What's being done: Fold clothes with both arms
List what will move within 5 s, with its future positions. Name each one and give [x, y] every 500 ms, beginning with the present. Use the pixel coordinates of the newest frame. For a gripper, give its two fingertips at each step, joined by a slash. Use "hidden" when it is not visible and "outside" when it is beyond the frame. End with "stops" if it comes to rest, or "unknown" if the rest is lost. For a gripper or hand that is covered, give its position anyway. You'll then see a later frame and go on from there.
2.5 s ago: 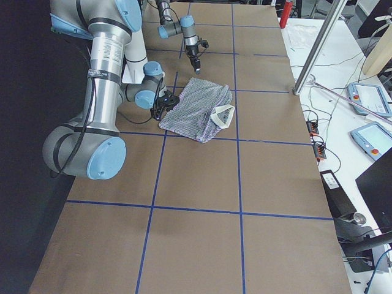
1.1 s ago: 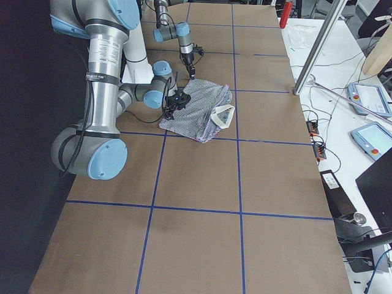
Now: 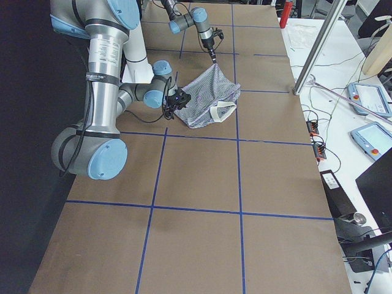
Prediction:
striped polo shirt: [208, 99] [219, 90] [230, 81] stops
robot's left gripper: [215, 64]/[215, 64] [247, 63]/[247, 63] [259, 59]/[260, 60] [243, 50]/[243, 51] [236, 47]/[237, 49] [235, 48]/[236, 49] [235, 49]/[236, 49] stops
robot's right gripper: [184, 108]/[174, 118] [186, 104]/[176, 115] [193, 95]/[183, 107] [203, 82]/[196, 93] [203, 77]/[203, 87] [202, 79]/[205, 86] [199, 86]/[202, 93] [197, 93]/[201, 100] [198, 96]/[204, 102] [206, 83]/[210, 90] [204, 84]/[208, 91]

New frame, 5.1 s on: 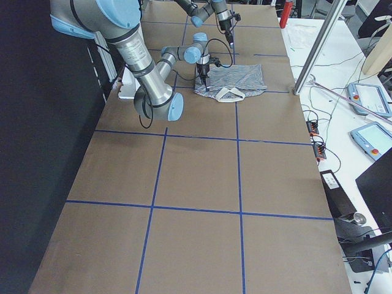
robot's right gripper: [203, 85]/[208, 91] [203, 88]/[207, 94] [206, 91]/[211, 97] [207, 100]/[212, 107] [211, 87]/[215, 94] [212, 80]/[215, 86] [212, 83]/[214, 87] [212, 85]/[214, 89] [213, 88]/[213, 88] [214, 90]/[214, 90] [209, 95]/[210, 96]

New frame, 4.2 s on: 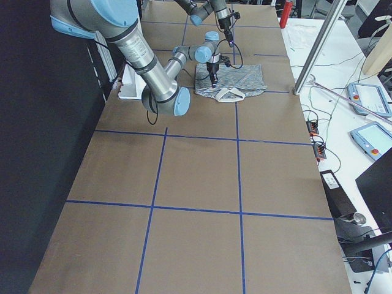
robot's right gripper: [213, 88]/[213, 88] [211, 94]/[211, 94] [209, 93]/[211, 97] [222, 86]/[225, 93] [234, 87]/[237, 95] [243, 95]/[246, 102] [243, 89]/[245, 97] [221, 82]/[217, 92] [205, 85]/[200, 91] [203, 88]/[197, 94] [203, 89]/[196, 95]

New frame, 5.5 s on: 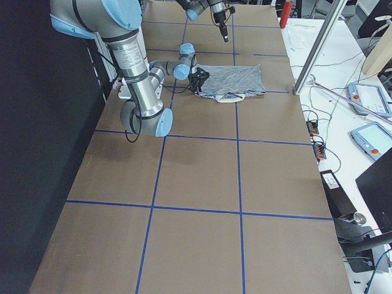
striped polo shirt: [230, 82] [230, 82] [230, 82] [228, 83] [227, 83] [226, 83] [226, 83] [226, 83] [225, 83] [217, 85] [209, 87]
robot's left gripper: [227, 43]/[227, 43] [227, 43]/[227, 43] [226, 42]/[227, 43] [222, 46]/[224, 46] [203, 60]/[205, 61] [194, 65]/[197, 66] [193, 66]/[196, 68] [192, 67]/[195, 69] [192, 68]/[193, 69] [192, 65]/[192, 65] [188, 60]/[188, 60]
robot's right gripper: [201, 92]/[197, 95] [199, 92]/[197, 93] [198, 91]/[198, 92] [197, 92]/[197, 92] [195, 92]/[195, 92] [195, 92]/[195, 92] [195, 92]/[195, 92] [195, 92]/[195, 92] [195, 92]/[195, 92] [195, 91]/[194, 91] [179, 87]/[179, 87]

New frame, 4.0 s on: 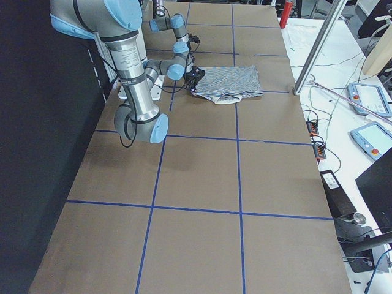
striped polo shirt: [226, 83] [218, 85] [209, 87] [206, 88] [210, 89] [214, 89] [218, 89] stops
robot's left gripper: [192, 68]/[193, 69] [193, 65]/[193, 65] [188, 60]/[188, 60] [185, 57]/[185, 57] [197, 53]/[197, 53] [212, 56]/[212, 56] [229, 63]/[229, 63] [237, 56]/[240, 58] [230, 62]/[231, 62] [225, 80]/[225, 80] [229, 84]/[229, 84]
robot's right gripper: [195, 92]/[195, 92] [195, 91]/[194, 91] [181, 87]/[180, 88] [173, 82]/[172, 83] [193, 79]/[192, 79] [214, 80]/[213, 81] [231, 88]/[230, 89] [250, 89]/[246, 97] [247, 91]/[241, 103] [245, 94]/[239, 106] [244, 94]/[239, 106]

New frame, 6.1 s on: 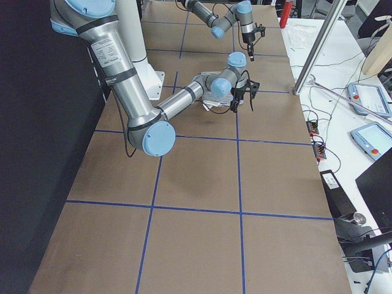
robot's left gripper: [252, 61]/[252, 61] [245, 34]/[245, 35] [241, 7]/[241, 7] outside outside outside outside outside outside outside outside
robot's right gripper: [241, 101]/[236, 113] [241, 122]/[238, 136] [232, 161]/[233, 180] [212, 180]/[213, 201] [202, 190]/[206, 211] [201, 192]/[204, 214] [203, 189]/[207, 211] stops

